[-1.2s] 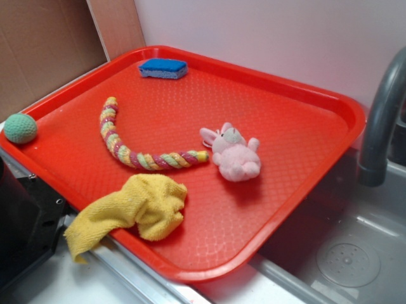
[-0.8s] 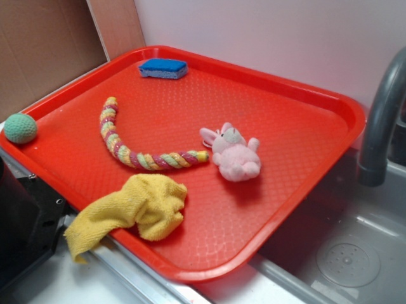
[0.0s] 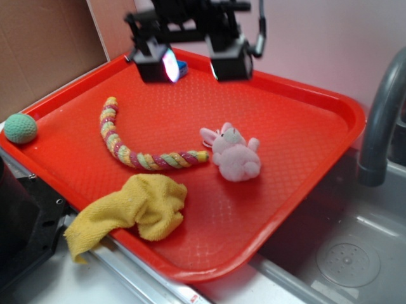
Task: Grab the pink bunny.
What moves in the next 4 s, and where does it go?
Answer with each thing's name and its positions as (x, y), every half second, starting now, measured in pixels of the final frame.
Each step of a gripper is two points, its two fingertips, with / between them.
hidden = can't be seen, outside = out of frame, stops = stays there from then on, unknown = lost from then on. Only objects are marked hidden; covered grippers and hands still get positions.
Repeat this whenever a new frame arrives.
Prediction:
pink plush bunny: (234, 153) (234, 153) (234, 153) (234, 153) (233, 154) (230, 155) (201, 127) (123, 53) (88, 30)
black robot gripper: (166, 79)/(223, 77) (186, 131)/(241, 132) (200, 138)/(260, 135) (215, 144)/(278, 137) (217, 155)/(279, 146) (206, 170)/(257, 165) (180, 138)/(222, 144) (103, 55)/(140, 71) (69, 30)/(103, 46)

